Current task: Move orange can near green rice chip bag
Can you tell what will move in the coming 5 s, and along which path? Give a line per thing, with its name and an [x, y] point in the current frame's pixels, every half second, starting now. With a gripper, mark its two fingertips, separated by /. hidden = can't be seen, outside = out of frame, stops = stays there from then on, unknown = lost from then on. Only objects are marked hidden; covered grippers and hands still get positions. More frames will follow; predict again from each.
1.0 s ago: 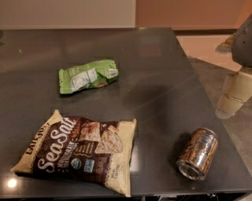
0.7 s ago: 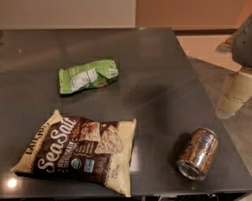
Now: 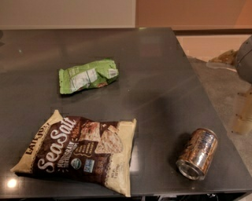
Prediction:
orange can: [198, 154] [198, 154] [198, 154] [198, 154] [196, 153] [194, 148] [188, 137] [180, 118] [166, 100] [151, 90] [137, 80]
robot gripper: [207, 64]/[235, 138] [193, 80]/[234, 156] [181, 99]/[231, 173] [176, 111]/[232, 181] [180, 123]/[222, 173] [184, 129]/[209, 160] [184, 120]/[204, 147] [179, 102]/[194, 127] [167, 86]/[178, 108] [153, 78]/[161, 98] [139, 71]/[144, 89]

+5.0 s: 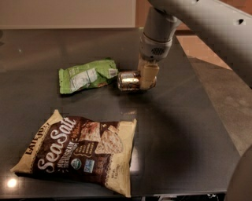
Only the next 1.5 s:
orange can: [137, 80] [133, 80] [130, 79] [128, 79]
robot gripper: [139, 71]/[144, 89] [136, 70]/[141, 88] [132, 70]/[137, 88] [130, 70]/[135, 88]

